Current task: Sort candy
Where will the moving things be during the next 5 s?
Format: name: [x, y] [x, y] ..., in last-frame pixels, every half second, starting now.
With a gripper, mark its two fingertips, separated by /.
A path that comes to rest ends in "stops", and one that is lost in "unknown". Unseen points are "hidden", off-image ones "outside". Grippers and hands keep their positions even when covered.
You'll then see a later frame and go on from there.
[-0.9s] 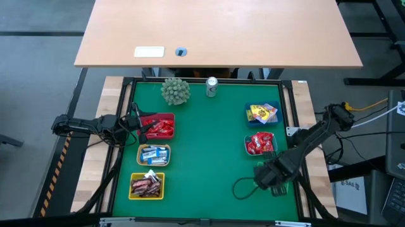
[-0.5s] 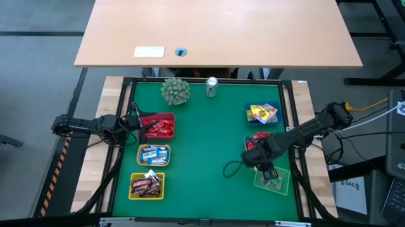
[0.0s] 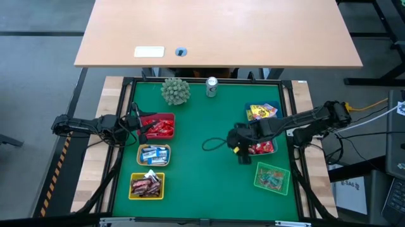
robot's right gripper: [236, 153]/[235, 146] [225, 146]/[225, 145] [236, 138]/[236, 138] [255, 130]/[255, 130] [263, 131]/[263, 131] [261, 132]/[261, 132] [254, 137]/[254, 137] [254, 128]/[254, 128] stops

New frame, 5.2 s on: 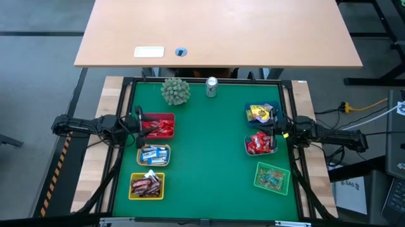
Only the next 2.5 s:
robot's left gripper: [159, 120]/[160, 126] [160, 128]/[159, 135] stops

